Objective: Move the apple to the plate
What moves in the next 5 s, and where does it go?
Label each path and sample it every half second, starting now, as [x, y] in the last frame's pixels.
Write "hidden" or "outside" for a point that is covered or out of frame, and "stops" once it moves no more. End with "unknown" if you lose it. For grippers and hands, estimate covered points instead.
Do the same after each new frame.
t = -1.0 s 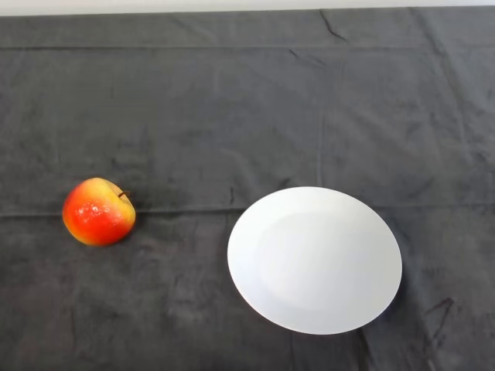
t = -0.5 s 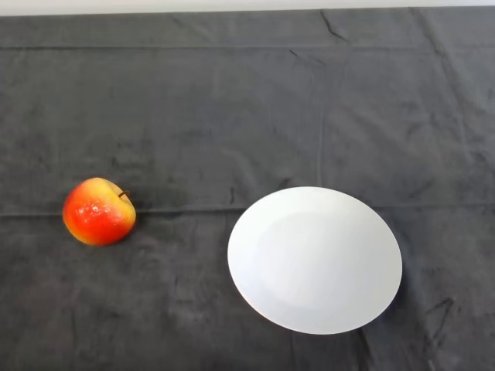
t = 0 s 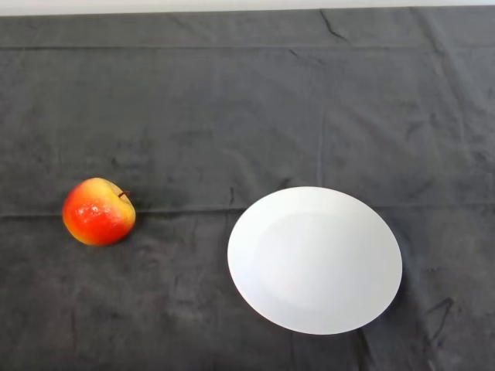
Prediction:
red and yellow apple: [98, 212] [98, 212] [98, 212] [98, 212] [98, 212] [125, 210] [143, 220] [143, 214] [145, 185] [171, 181] [234, 200]
robot's left hand: outside outside [0, 207] [64, 211] [99, 217] [143, 215] [156, 229] [157, 226] [159, 203] [187, 195] [246, 219]

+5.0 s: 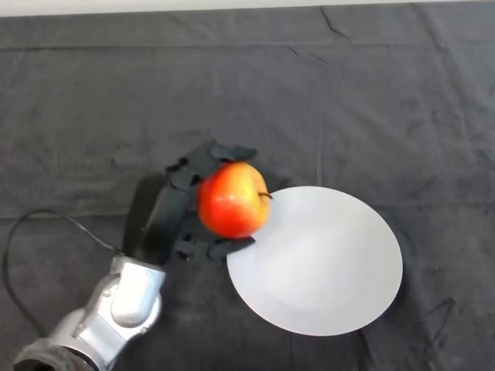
red and yellow apple: [234, 200] [281, 237] [300, 253] [350, 237] [354, 269] [338, 245] [354, 232] [357, 256] [357, 231] [357, 256] [359, 230]
robot's left hand: [246, 219] [289, 257] [307, 270] [308, 246] [293, 223] [272, 217] [235, 203] [195, 179] [115, 167] [52, 178] outside

